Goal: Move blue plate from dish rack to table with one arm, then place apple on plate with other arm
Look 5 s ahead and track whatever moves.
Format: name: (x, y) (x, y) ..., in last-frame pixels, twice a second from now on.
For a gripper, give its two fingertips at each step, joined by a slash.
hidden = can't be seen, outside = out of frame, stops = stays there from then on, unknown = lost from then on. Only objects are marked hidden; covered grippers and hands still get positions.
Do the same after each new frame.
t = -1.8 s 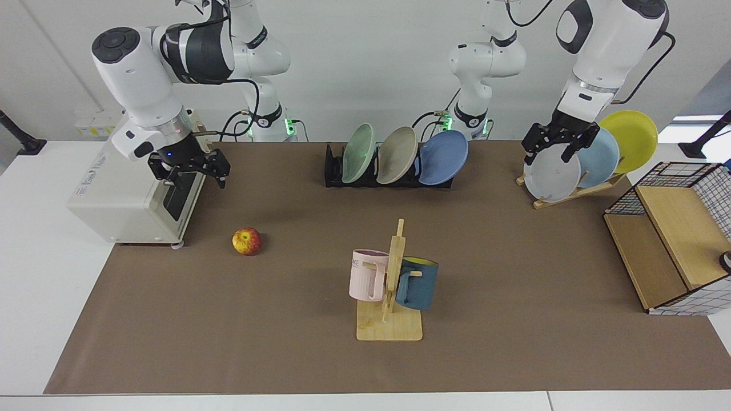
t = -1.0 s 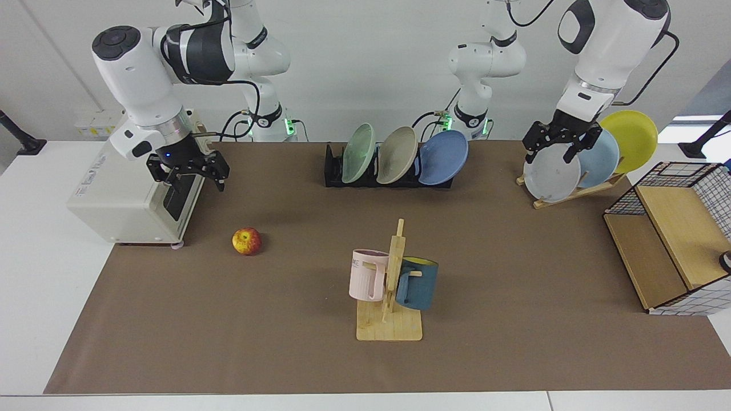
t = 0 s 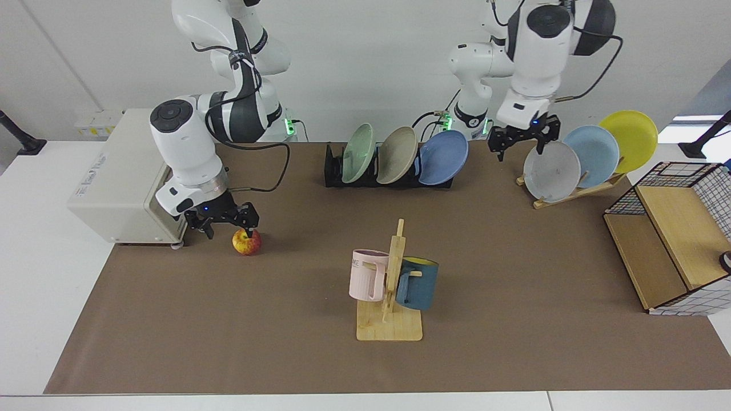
red-yellow apple: (246, 241) (246, 241) (246, 241) (245, 239) (241, 227) (234, 207) (232, 201) (233, 202) (233, 202) (233, 202) (239, 201)
blue plate: (441, 158) (441, 158) (441, 158) (441, 158) (442, 158) (451, 167) (460, 198) (432, 221) (400, 224) (388, 223) (386, 224)
robot's left gripper: (501, 159)/(537, 152) (465, 142)/(496, 132) (456, 155)/(486, 147) (454, 164)/(480, 159) (468, 155)/(471, 155) (474, 148)/(476, 147) (502, 191)/(504, 190) (464, 206)/(465, 205) (420, 212)/(421, 211) (414, 210)/(416, 210) (410, 214)/(427, 207)
robot's right gripper: (213, 236)/(249, 235) (223, 247)/(257, 246) (234, 253)/(265, 252) (240, 248)/(264, 247) (234, 244)/(259, 243) (223, 208)/(251, 207) stops

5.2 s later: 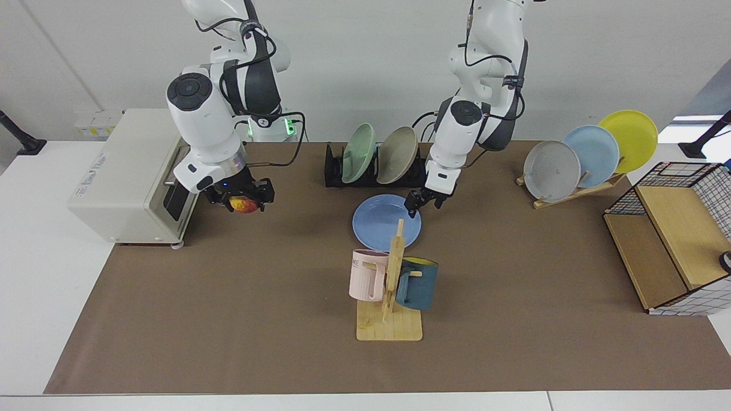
red-yellow apple: (243, 201) (289, 195) (352, 190) (377, 207) stops
robot's left gripper: (411, 216)/(435, 207) (432, 220)/(458, 210) (480, 202)/(510, 192) (519, 178)/(552, 173) (540, 162)/(576, 160) (539, 162)/(575, 160) (541, 162)/(577, 160) stops
robot's right gripper: (233, 210)/(261, 209) (273, 203)/(300, 206) (345, 193)/(370, 198) (365, 216)/(388, 221) (367, 214)/(392, 221) (347, 214)/(377, 222) (266, 201)/(303, 202) (191, 177)/(231, 175) (186, 169)/(226, 166) (193, 171)/(231, 169) (187, 172)/(225, 171)

